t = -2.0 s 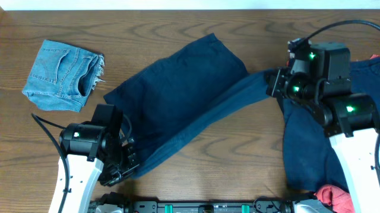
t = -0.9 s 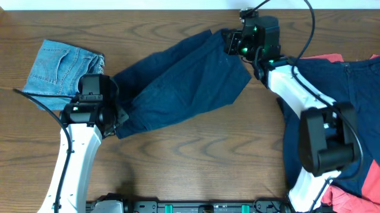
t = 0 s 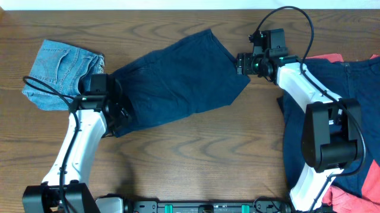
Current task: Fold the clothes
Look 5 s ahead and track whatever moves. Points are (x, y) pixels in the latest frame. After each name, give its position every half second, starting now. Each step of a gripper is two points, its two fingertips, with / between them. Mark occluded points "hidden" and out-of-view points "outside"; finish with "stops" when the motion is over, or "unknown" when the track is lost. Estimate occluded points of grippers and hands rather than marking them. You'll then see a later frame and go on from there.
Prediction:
navy blue shorts: (179, 85) (176, 86) (194, 94) (198, 96) (200, 96) (196, 103) (186, 108) (182, 113) stops
robot's left gripper: (96, 135)/(119, 120) (112, 136)/(116, 134) (98, 145)/(99, 144) (117, 127)/(133, 119) (141, 126)/(142, 126) (135, 133)/(136, 133) (121, 142)/(122, 142) (106, 155)/(118, 148) (98, 141)/(114, 133) stops
robot's right gripper: (235, 62)/(253, 63) (241, 80)/(241, 80) (265, 106)/(269, 107) (260, 91)/(279, 92) (263, 94)/(279, 97) (252, 110)/(260, 110) (254, 112)/(254, 112) (256, 100)/(266, 102) (229, 71)/(240, 70) (225, 76)/(235, 75) (228, 77)/(228, 77)

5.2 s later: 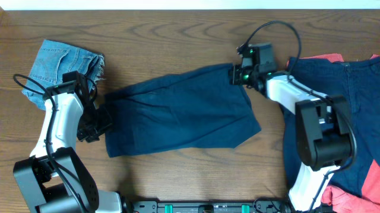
navy blue shorts: (182, 112) (195, 101) (195, 101) (195, 101) (195, 102) (193, 105) (193, 109) (192, 114) (194, 113) (195, 112) (196, 111)
robot's left gripper: (100, 138)/(109, 133) (102, 136)/(103, 135) (131, 105)/(132, 105) (132, 112)/(133, 112) (129, 115)/(133, 114) (141, 134)/(145, 132) (141, 141)/(145, 139) (135, 148)/(140, 146) (149, 117)/(153, 116) (146, 143)/(150, 142) (131, 123)/(137, 122)
robot's right gripper: (231, 70)/(231, 70) (241, 53)/(244, 54) (235, 85)/(235, 85) (243, 104)/(243, 104) (232, 94)/(233, 94) (193, 90)/(193, 90) (202, 72)/(202, 72) (234, 67)/(234, 67) (217, 118)/(219, 118) (231, 124)/(231, 124) (248, 115)/(251, 116)

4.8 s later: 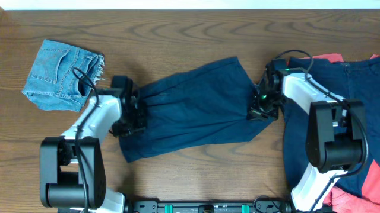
navy blue shorts: (195, 111) (197, 111) (197, 111) (197, 111) (200, 110) (193, 122) (175, 128) (174, 126) (180, 120) (173, 112) (174, 100)
robot's left gripper: (136, 133)/(141, 132) (112, 119)/(135, 112) (109, 136)/(132, 123) (120, 129)/(140, 118) (136, 119)/(145, 116) (133, 143)/(133, 142) (110, 121)/(111, 121) (125, 110)/(126, 110) (131, 95)/(132, 95) (129, 87)/(130, 87) (143, 80)/(143, 80)
robot's right gripper: (249, 118)/(250, 118) (236, 107)/(239, 107) (223, 119)/(223, 119) (221, 117)/(221, 117) (221, 117)/(221, 117) (223, 121)/(223, 121) (205, 125)/(205, 125) (183, 151)/(183, 151) (195, 135)/(196, 135) (224, 115)/(224, 115) (220, 120)/(220, 120)

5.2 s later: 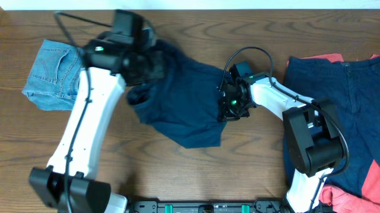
navy blue shorts: (177, 95) (193, 99) (195, 99) (196, 100) (197, 100) (197, 100) (198, 99) (201, 95) (204, 89) (208, 88) (209, 87)
robot's left gripper: (163, 71)/(163, 71) (202, 80)/(206, 80) (194, 90)/(207, 91) (172, 94)/(191, 97) (182, 97)/(188, 98) (189, 135)/(193, 135) (180, 128)/(185, 128) (164, 115)/(165, 115) (166, 94)/(166, 94) (159, 111)/(181, 103) (164, 110)/(185, 102)
robot's right gripper: (219, 120)/(219, 120) (218, 121)/(218, 121) (218, 121)/(219, 121) (231, 119)/(233, 119) (222, 96)/(222, 96) (229, 105)/(229, 105) (228, 105)/(228, 105) (210, 112)/(210, 112) (203, 117)/(203, 117) (222, 93)/(223, 93) (237, 97)/(237, 97)

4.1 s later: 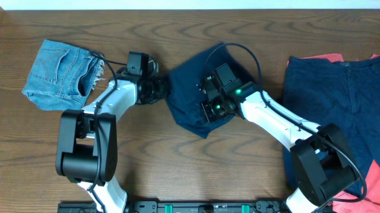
navy blue shorts: (207, 88) (208, 88) (210, 87) (209, 87) (165, 82) (72, 59) (69, 70) (67, 78) stops
robot's left gripper: (166, 93)/(171, 91) (160, 109)/(182, 101) (169, 108)/(189, 98) (194, 100)/(200, 96) (167, 102)/(168, 102) (71, 69)/(72, 68) (52, 122)/(62, 98) (53, 96)/(74, 78) (124, 98)/(157, 108) (112, 117)/(147, 129) (112, 118)/(147, 130)
robot's right gripper: (202, 113)/(202, 113) (234, 91)/(235, 91) (235, 97)/(235, 97) (234, 98)/(234, 98) (237, 112)/(237, 112) (240, 103)/(240, 103) (238, 105)/(238, 105) (237, 104)/(237, 104) (233, 99)/(243, 95) (234, 106)/(265, 93) (234, 110)/(266, 98)

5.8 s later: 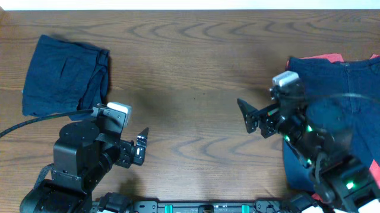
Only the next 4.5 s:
robot's left gripper: (112, 118)/(147, 130) (112, 118)/(147, 130) (112, 118)/(147, 130) (112, 118)/(147, 130) (112, 118)/(147, 130) (98, 111)/(136, 118) (108, 118)/(142, 122) (116, 119)/(147, 123) stops
robot's right gripper: (240, 99)/(273, 83) (255, 126)/(287, 112) (256, 125)/(287, 114) (255, 127)/(285, 116) stops

